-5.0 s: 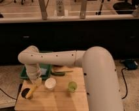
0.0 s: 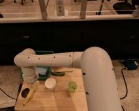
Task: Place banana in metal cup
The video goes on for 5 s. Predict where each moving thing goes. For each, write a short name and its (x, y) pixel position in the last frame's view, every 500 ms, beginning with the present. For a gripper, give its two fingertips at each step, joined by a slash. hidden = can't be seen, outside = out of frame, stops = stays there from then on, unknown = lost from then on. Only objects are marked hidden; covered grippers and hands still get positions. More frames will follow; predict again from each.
yellow banana: (30, 94) (30, 95) (30, 95) (30, 95) (28, 95) (26, 95) (24, 95) (24, 95) (24, 95) (25, 94) (26, 94)
robot's right gripper: (34, 93)/(33, 92) (34, 93)/(33, 92) (33, 93)/(32, 93) (33, 93)/(32, 93) (33, 93)/(31, 93) (28, 93)/(27, 93) (27, 93)/(26, 93) (31, 93)/(20, 92) (34, 92)/(17, 90) (34, 91)/(17, 89) (34, 90)/(17, 88)

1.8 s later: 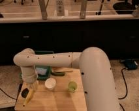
yellow banana: (30, 95) (26, 95) (25, 95) (24, 95) (23, 95) (24, 95) (26, 94) stops
robot's right gripper: (33, 93)/(32, 93) (30, 93)/(28, 93) (27, 93)/(26, 93) (29, 93)/(23, 92) (33, 93)/(17, 91) (34, 91)/(17, 90) (34, 91)/(17, 89) (34, 90)/(17, 87) stops

